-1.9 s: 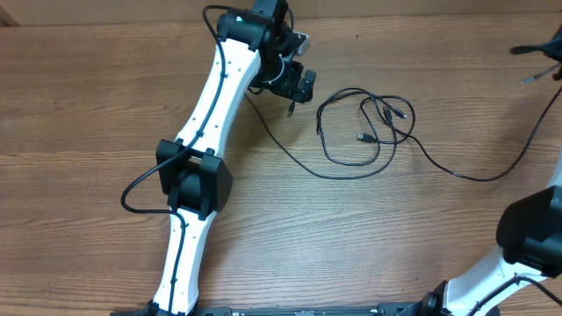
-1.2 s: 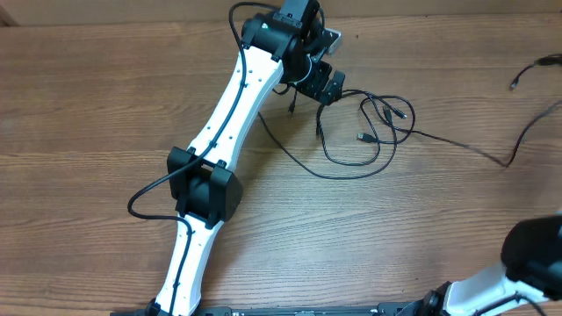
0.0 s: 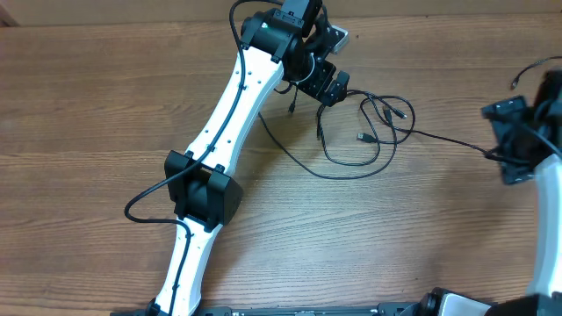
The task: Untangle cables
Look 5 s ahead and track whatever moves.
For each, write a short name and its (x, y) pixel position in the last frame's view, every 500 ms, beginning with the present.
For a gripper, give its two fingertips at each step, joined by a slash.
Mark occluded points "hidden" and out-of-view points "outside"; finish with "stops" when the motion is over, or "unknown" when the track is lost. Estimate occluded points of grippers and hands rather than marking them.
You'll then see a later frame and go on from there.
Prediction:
black cable with silver plugs: (451, 124) (451, 124) (460, 98) (494, 83) (515, 79) (541, 130) (541, 93) (524, 77) (514, 78) (537, 93) (536, 109)
black cable with large USB plug: (368, 125) (368, 125) (377, 132) (417, 150) (426, 163) stops
thin black cable with black plugs: (318, 132) (318, 132) (320, 116) (329, 108) stops
robot's left gripper: (311, 78)/(345, 96) (305, 75)/(340, 94) (296, 73)/(331, 92) (295, 72)/(331, 91) (295, 72)/(331, 91) (296, 72)/(331, 90) (302, 59)/(337, 78) (310, 39)/(347, 55) stops
robot's right gripper: (486, 118)/(502, 164) (468, 118)/(469, 160) (476, 107)/(476, 107) outside outside outside outside outside (533, 56)/outside outside outside

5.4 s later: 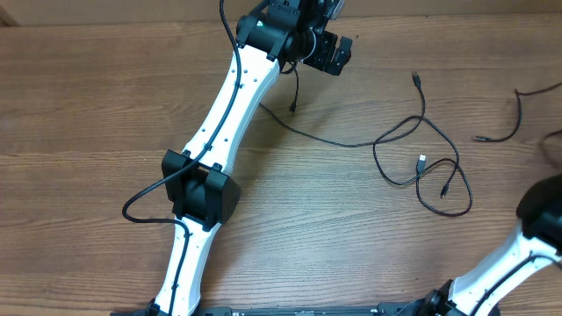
black cable with silver plugs: (523, 121) (518, 126) (513, 129) (508, 133) (502, 137) (502, 137) (502, 137) (508, 128) (536, 98) (543, 97) (533, 90)
robot's left gripper: (311, 44)/(349, 58) (310, 50)/(348, 64) (312, 55)/(350, 68) (312, 56)/(349, 69) (311, 58)/(348, 70) (311, 57)/(348, 71) (312, 56)/(348, 72) (312, 55)/(347, 72) (311, 55)/(347, 72) (313, 51)/(348, 69) (313, 49)/(349, 66)
robot's right gripper: outside (505, 81)/(510, 122) (495, 23)/(497, 61) outside (501, 49)/(542, 76) (524, 87)/outside (477, 150)/(522, 172) (499, 140)/(499, 140) outside outside outside

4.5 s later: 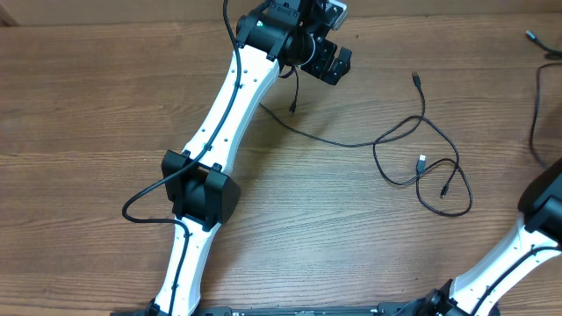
black cable with silver plugs: (543, 97) (533, 90) (523, 83) stops
black cable with large USB plug: (426, 165) (426, 165) (426, 165) (426, 165) (426, 165) (425, 164) (422, 162) (433, 139) (504, 35) hidden hidden
robot's left gripper: (313, 51)/(348, 69) (313, 49)/(349, 66) (312, 52)/(349, 68) (299, 39)/(339, 57) (295, 36)/(336, 54) (293, 42)/(334, 60) (293, 43)/(333, 61) (293, 43)/(333, 61) (293, 42)/(333, 60) (293, 42)/(333, 60) (294, 36)/(335, 55)
robot's right gripper: outside outside (488, 52)/(528, 79) (470, 131)/(504, 166) (470, 159)/(487, 205) (426, 154)/(435, 193) (419, 156)/(419, 156) (445, 97)/(445, 97) outside outside outside

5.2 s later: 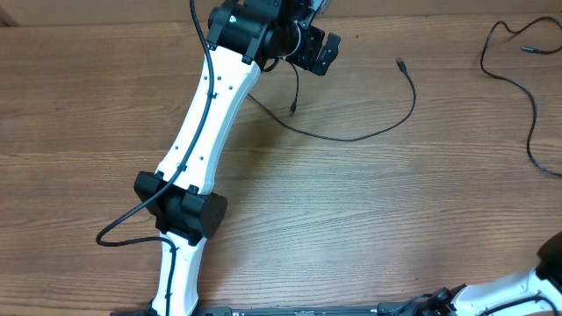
black cable with silver plugs: (523, 83) (523, 83) (523, 83) (523, 83) (523, 83) (523, 83) (523, 83) (523, 83) (520, 75) (517, 64) (513, 54)
robot's right gripper: outside outside outside outside outside outside (550, 135)/outside outside (550, 155)/outside (549, 124)/outside (517, 82)/(541, 110)

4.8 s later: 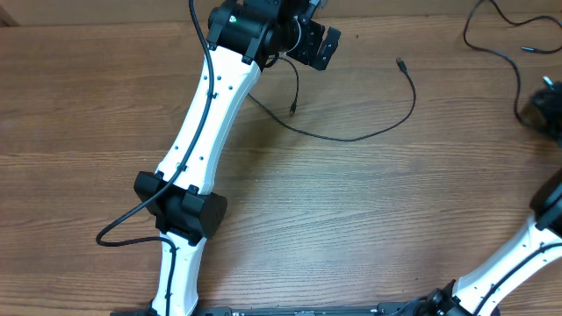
thin black cable with black plugs: (325, 104) (325, 104) (325, 104) (325, 104) (325, 104) (325, 104) (325, 104) (325, 104) (325, 104) (340, 110) (373, 126)
robot's left gripper: (294, 29)/(335, 47) (293, 29)/(335, 48) (291, 28)/(333, 47) (233, 7)/(290, 30) (209, 14)/(267, 36) (210, 33)/(264, 54) (211, 37)/(264, 58) (211, 37)/(264, 57) (219, 41)/(270, 61) stops
robot's right gripper: (539, 93)/(560, 124) (520, 84)/(544, 113) (557, 41)/outside (408, 38)/(442, 64) (338, 80)/(363, 111) (334, 105)/(355, 136) (354, 114)/(376, 143) (356, 115)/(378, 143) (372, 136)/(372, 136) (388, 140)/(388, 140) (459, 161)/(459, 161)

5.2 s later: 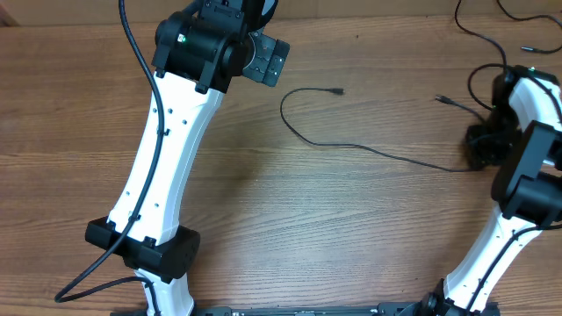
thin black cable with black plugs: (389, 133) (407, 142) (415, 146) (416, 147) (417, 147) (417, 147) (417, 147) (417, 147) (417, 147) (418, 147) (432, 147)
robot's left gripper: (221, 39)/(271, 60) (221, 38)/(272, 58) (224, 35)/(274, 55) (225, 36)/(276, 56) (230, 37)/(280, 57) (230, 33)/(281, 53) stops
robot's right gripper: (477, 170)/(477, 170) (505, 184)/(505, 184) (514, 176)/(531, 207) (504, 159)/(523, 191) (417, 82)/(450, 103) (334, 125)/(366, 112) (313, 151)/(331, 126) (309, 159)/(325, 134) (307, 154)/(321, 134) (320, 143)/(320, 143) (345, 123)/(345, 123)

